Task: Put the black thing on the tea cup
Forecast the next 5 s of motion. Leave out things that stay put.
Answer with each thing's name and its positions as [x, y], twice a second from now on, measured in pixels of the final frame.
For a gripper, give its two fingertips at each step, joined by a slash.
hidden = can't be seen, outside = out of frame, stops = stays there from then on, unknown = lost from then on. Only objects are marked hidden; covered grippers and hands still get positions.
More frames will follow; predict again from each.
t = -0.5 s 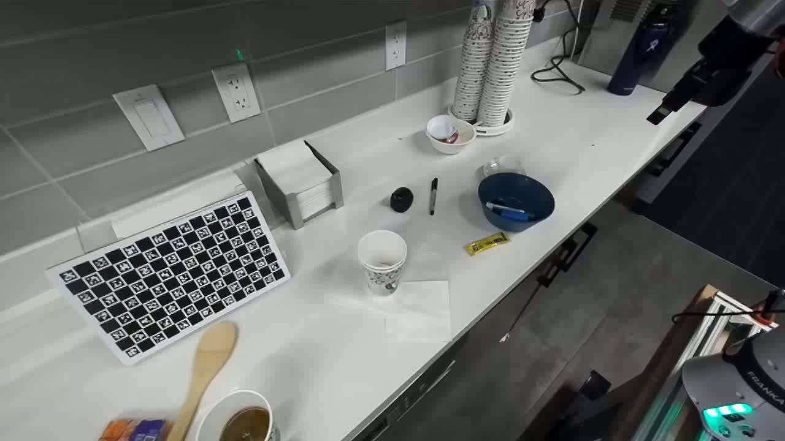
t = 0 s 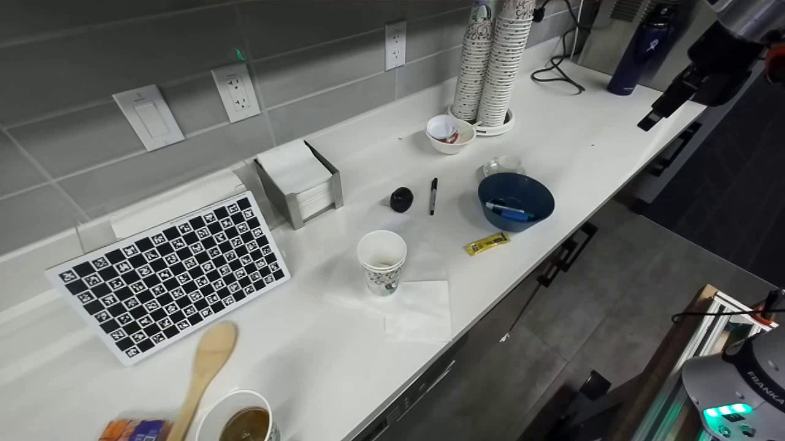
small round black object: [401, 198] [401, 198] [401, 198] [401, 198] [401, 198] [401, 198] [402, 199] [403, 199] [411, 177] [433, 155] [462, 140]
gripper: [657, 108]/[643, 126] [577, 163]/[573, 189] [503, 149]/[483, 171] [490, 152]/[470, 174] [439, 196]/[421, 218] [415, 184]/[394, 202] [411, 186]/[391, 202] [406, 192]/[392, 204] [408, 189]/[400, 195] [452, 131]/[442, 135] [472, 131]/[462, 133]

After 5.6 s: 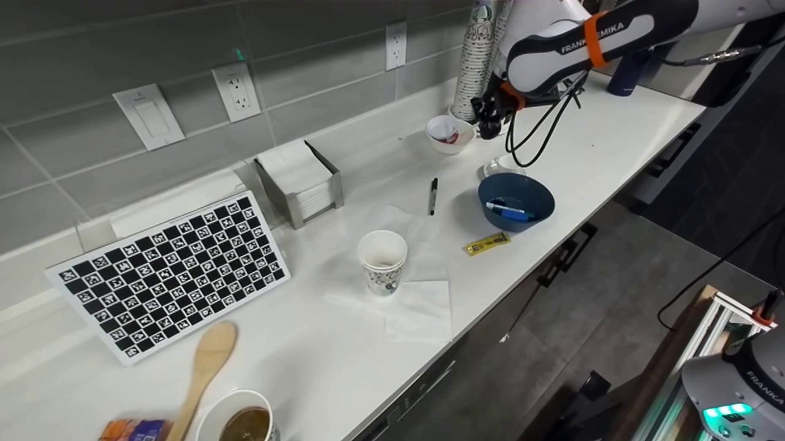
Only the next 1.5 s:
small round black object: [489, 126] [505, 131] [512, 137] [516, 143]
gripper: [493, 126]/[482, 127] [511, 131]/[500, 133] [519, 137]/[507, 139] [521, 143]/[510, 147]

